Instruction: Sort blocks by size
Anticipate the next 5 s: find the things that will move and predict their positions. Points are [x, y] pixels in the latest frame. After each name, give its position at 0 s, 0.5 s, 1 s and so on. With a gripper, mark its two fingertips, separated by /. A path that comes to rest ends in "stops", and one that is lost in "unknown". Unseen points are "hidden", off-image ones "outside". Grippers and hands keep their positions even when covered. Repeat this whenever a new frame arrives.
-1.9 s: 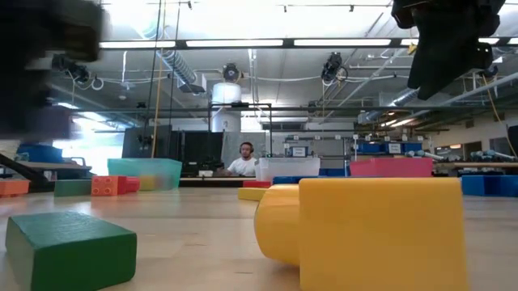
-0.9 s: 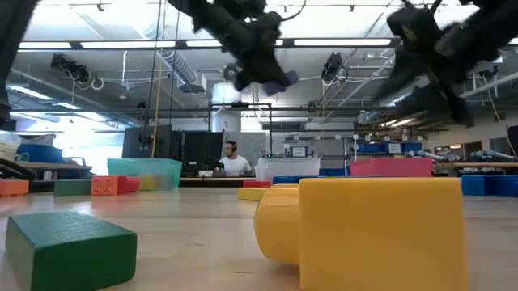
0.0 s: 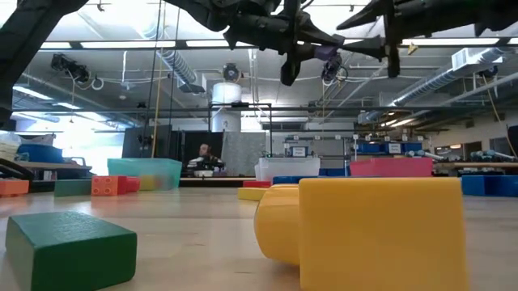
purple block: [326, 53] [329, 57] [344, 76] [360, 95] [384, 152] hidden hidden hidden hidden hidden hidden
robot's left gripper: [336, 50]/[338, 44] [336, 47]/[337, 39] [331, 64]/[336, 47] [309, 85]/[317, 72] [297, 96]/[306, 86] [271, 94]/[282, 87] [217, 76]/[228, 71] [118, 74]/[132, 65] outside outside outside
robot's right gripper: [337, 30]/[341, 48] [324, 37]/[326, 43] [326, 47]/[328, 53] [354, 87]/[358, 90] [376, 149]/[381, 150] [375, 151]/[392, 153] [361, 97]/[375, 105] [369, 104]/[385, 114] [368, 117]/[386, 129] [357, 110]/[376, 124] [354, 104]/[372, 120]

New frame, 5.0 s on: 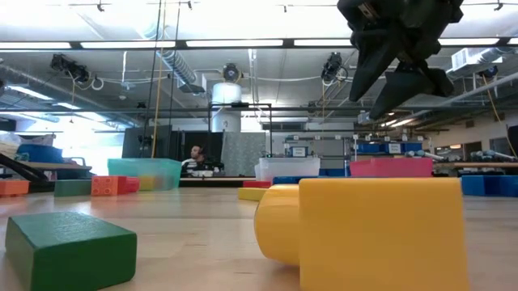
small orange block: hidden hidden hidden [155, 102] [204, 122] [254, 142] hidden hidden hidden hidden hidden
robot's left gripper: outside outside outside [161, 113]/[168, 102] [251, 128]/[256, 122] [276, 155]/[282, 152] [276, 155]/[283, 152] [279, 150]/[289, 145] [284, 112]/[297, 101] [244, 87]/[261, 68] [233, 57]/[254, 26]
robot's right gripper: [354, 104]/[372, 120] [355, 103]/[373, 120] [361, 106]/[377, 122] [365, 105]/[382, 120] [344, 114]/[364, 127] [337, 118]/[359, 130] [336, 117]/[358, 129] [336, 117]/[357, 128] [387, 98]/[404, 100] [427, 117]/[442, 112] [423, 169]/[438, 161]

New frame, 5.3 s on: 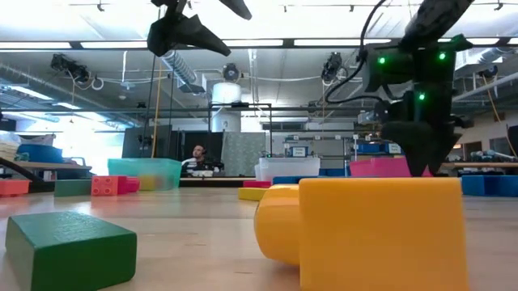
small red block: hidden hidden hidden [345, 107] [316, 115] [282, 135] hidden hidden hidden hidden hidden
robot's left gripper: [231, 52]/[251, 18] [231, 52]/[250, 20] [228, 56]/[247, 26] [230, 54]/[246, 27] [225, 49]/[235, 24] [175, 67]/[178, 43] [148, 81]/[150, 65] [149, 78]/[153, 63] [162, 67]/[163, 45] [146, 99]/[155, 88] [118, 130]/[141, 127]
robot's right gripper: [417, 180]/[433, 174] [420, 196]/[436, 193] [421, 196]/[433, 195] [374, 155]/[386, 158] [290, 78]/[301, 85] [273, 143]/[284, 145] [275, 160]/[291, 161] [272, 147]/[291, 148] [299, 82]/[313, 88] [369, 79]/[382, 89] [376, 87]/[389, 97]

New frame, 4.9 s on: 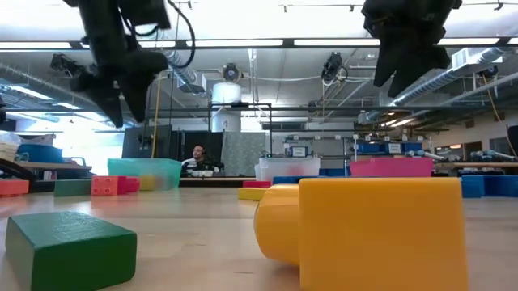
yellow single-stud block: hidden hidden hidden [113, 181] [121, 183] [129, 185] [128, 186] [127, 186] [125, 186] [164, 153] [171, 133]
orange four-stud brick: [108, 185] [108, 185] [108, 185] [106, 185] [95, 186] [84, 187] [81, 187] [77, 187] stops
red single-stud block: [126, 184] [126, 184] [126, 184] [125, 184] [118, 185] [111, 186] [101, 186] [90, 186] [74, 186] stops
green rectangular block: [73, 188] [73, 188] [73, 188] [71, 188] [60, 188] [50, 189] stops
robot's left gripper: [120, 127]/[141, 123] [107, 146]/[135, 148] [102, 165]/[131, 171] [107, 175]/[134, 183] [105, 178]/[134, 184] [122, 160]/[146, 162] [145, 165]/[133, 166] [126, 184]/[108, 187] [118, 195]/[108, 197] [165, 156]/[164, 153] [163, 144]/[169, 142]
robot's right gripper: [378, 88]/[391, 98] [374, 86]/[386, 96] [374, 86]/[386, 96] [376, 85]/[386, 95] [377, 85]/[387, 95] [376, 84]/[386, 95] [357, 71]/[369, 85] [356, 70]/[368, 85] [352, 67]/[365, 83] [352, 67]/[364, 83] [347, 69]/[360, 84]

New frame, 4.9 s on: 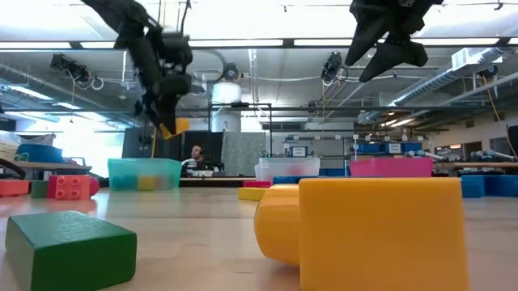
yellow single-stud block: [174, 128] [157, 154] [157, 154] [149, 177] stops
robot's left gripper: [169, 138]/[174, 135] [148, 164]/[157, 162] [147, 163]/[157, 163] [147, 160]/[161, 161] [175, 126]/[189, 124] [196, 103]/[211, 92] [191, 83]/[197, 62] [163, 56]/[147, 23] [144, 48]/[124, 4] [162, 23]/outside [182, 41]/[161, 1]
robot's right gripper: [348, 68]/[361, 83] [342, 72]/[357, 87] [337, 78]/[354, 91] [337, 79]/[353, 92] [338, 79]/[353, 92] [422, 81]/[438, 89] outside outside outside outside outside

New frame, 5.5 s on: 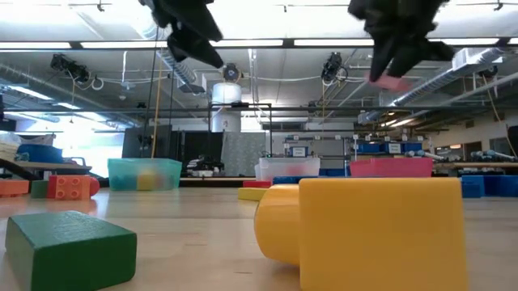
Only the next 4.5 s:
flat pink block: [388, 82] [378, 132] hidden hidden hidden hidden hidden hidden hidden hidden
dark blue block: hidden hidden hidden hidden hidden hidden hidden [303, 156] [284, 97] [269, 122]
robot's left gripper: [221, 65]/[220, 40] [233, 68]/[238, 46] [225, 72]/[229, 49] [208, 58]/[208, 35] [183, 55]/[179, 23] [178, 50]/[173, 15] [177, 47]/[170, 10] [177, 47]/[171, 10] [192, 22]/outside [194, 18]/outside
robot's right gripper: [374, 84]/[384, 89] [368, 131]/[376, 132] [376, 168]/[385, 168] [367, 134]/[382, 136] [332, 96]/[344, 105] [315, 146]/[323, 151] [314, 191]/[323, 192] [312, 191]/[315, 191] [276, 86]/[280, 90] [277, 141]/[282, 142]

